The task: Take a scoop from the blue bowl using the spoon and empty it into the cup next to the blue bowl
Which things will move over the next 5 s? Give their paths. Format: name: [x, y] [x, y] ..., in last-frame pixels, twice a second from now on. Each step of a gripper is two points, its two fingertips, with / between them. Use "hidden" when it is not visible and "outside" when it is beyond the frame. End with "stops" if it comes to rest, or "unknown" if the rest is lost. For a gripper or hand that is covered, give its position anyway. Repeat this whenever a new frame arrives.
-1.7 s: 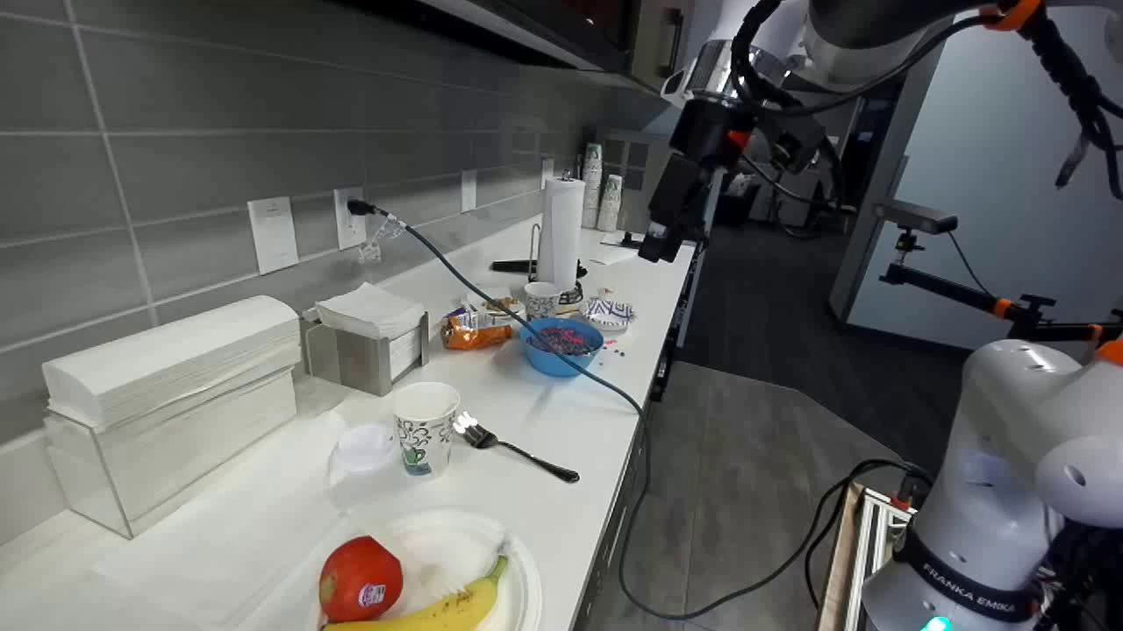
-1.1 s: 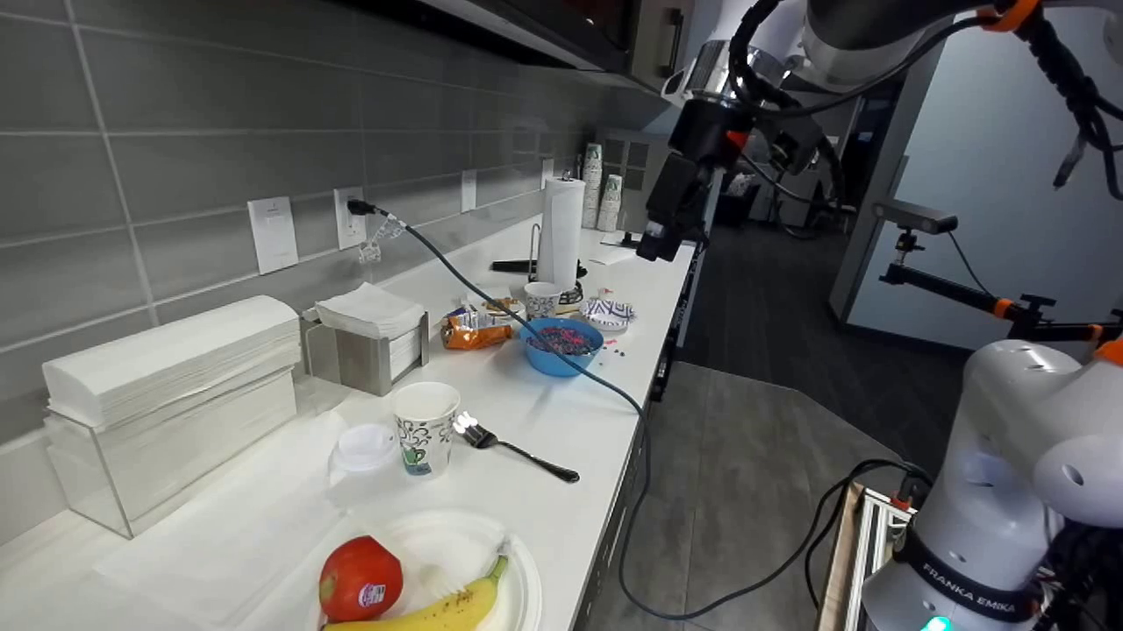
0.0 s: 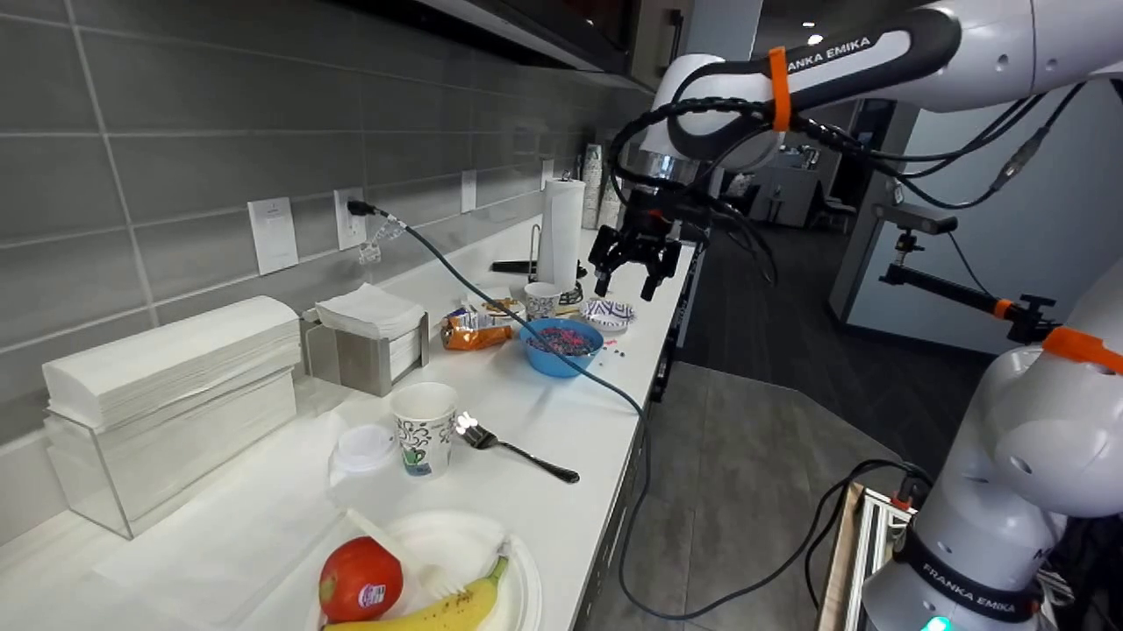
gripper: [644, 299]/[602, 296] [635, 303]/[593, 299] [624, 315]/[583, 313] [609, 325]/[569, 323] [599, 332]/[562, 330] [587, 340]/[558, 337] [584, 346]/[557, 345] [585, 349]/[565, 348] [582, 354]/[565, 354] [574, 354]/[569, 353] [570, 341]/[565, 341]

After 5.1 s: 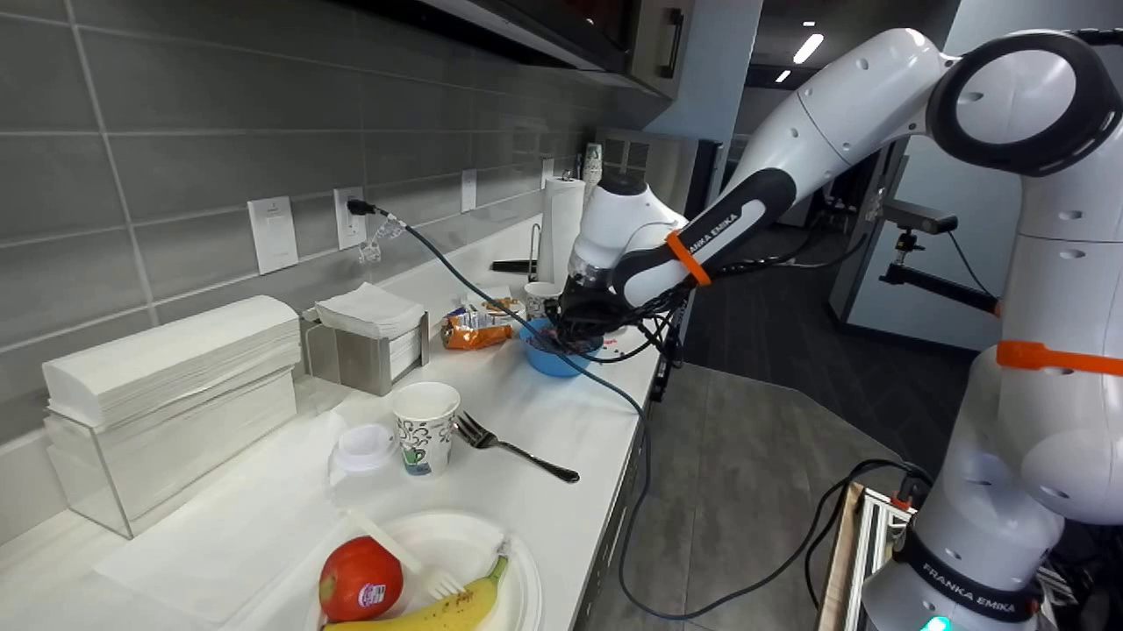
small spoon: [574, 342] [574, 342] [574, 339] [576, 331] [582, 319] [584, 307] [579, 301] [569, 299] [559, 297] stops
gripper: [570, 340]/[565, 339] [566, 337]/[561, 337] [563, 338]/[558, 337] [573, 327]/[568, 326] [582, 310]/[577, 310] [587, 291]/[582, 291] [584, 279]/[579, 279] [572, 280]/[568, 280] [563, 286]/[558, 286] stops

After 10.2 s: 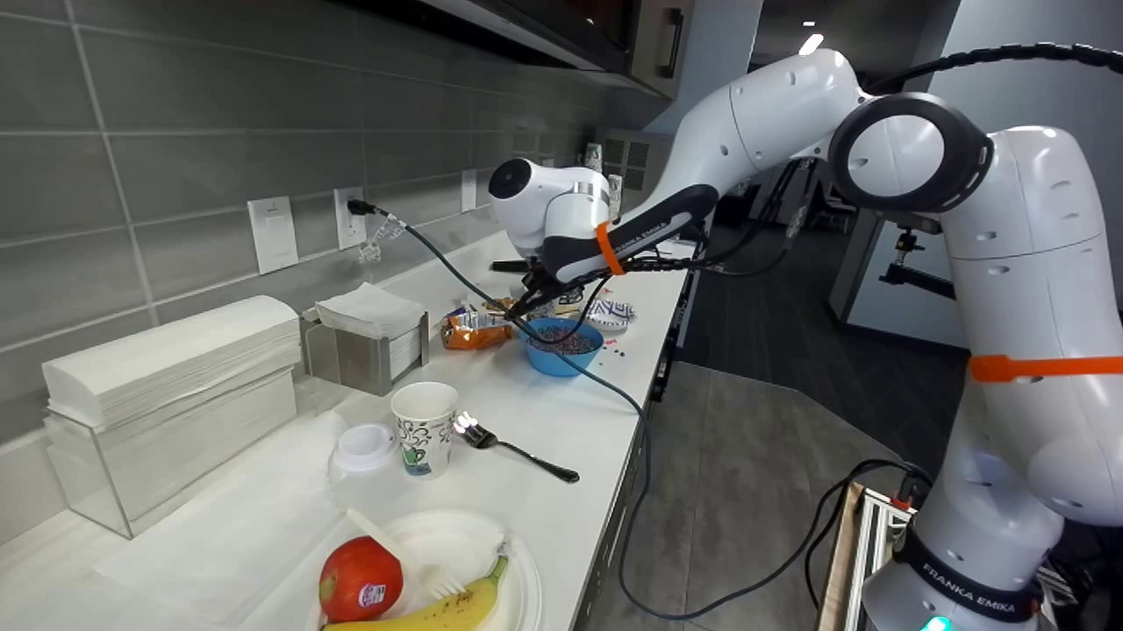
gripper: [562, 282]/[558, 285] [563, 279]/[560, 282] [562, 278]/[559, 282] [557, 277]/[554, 281] [552, 275]/[549, 280] [558, 273]/[556, 278] [555, 272]/[554, 277] [552, 271]/[551, 275] [557, 274]/[555, 278] [556, 269]/[552, 273] [539, 271]/[535, 274]

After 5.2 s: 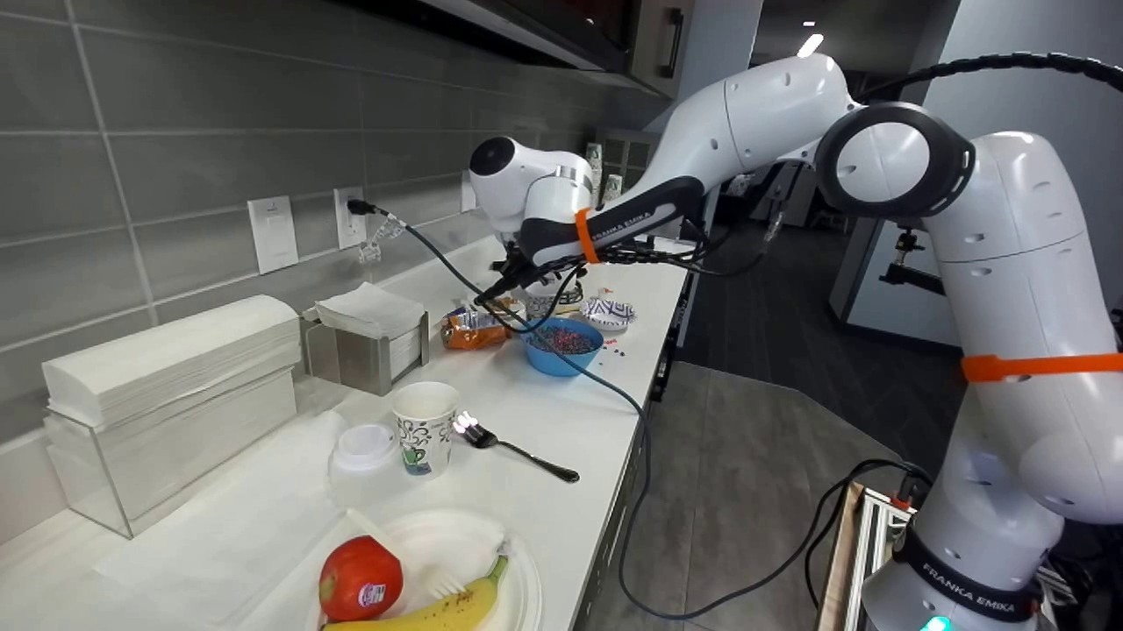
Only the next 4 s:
small spoon: hidden hidden [551, 275] [556, 285] [575, 309] [589, 327] [588, 335] [582, 341] [582, 348]
gripper: [539, 273]/[535, 276] [552, 276]/[548, 278] [559, 275]/[555, 277] [565, 278]/[562, 281] [576, 307]/[573, 310] [594, 324]/[591, 327] [593, 333]/[590, 336] [579, 335]/[576, 338] [579, 333]/[568, 344]

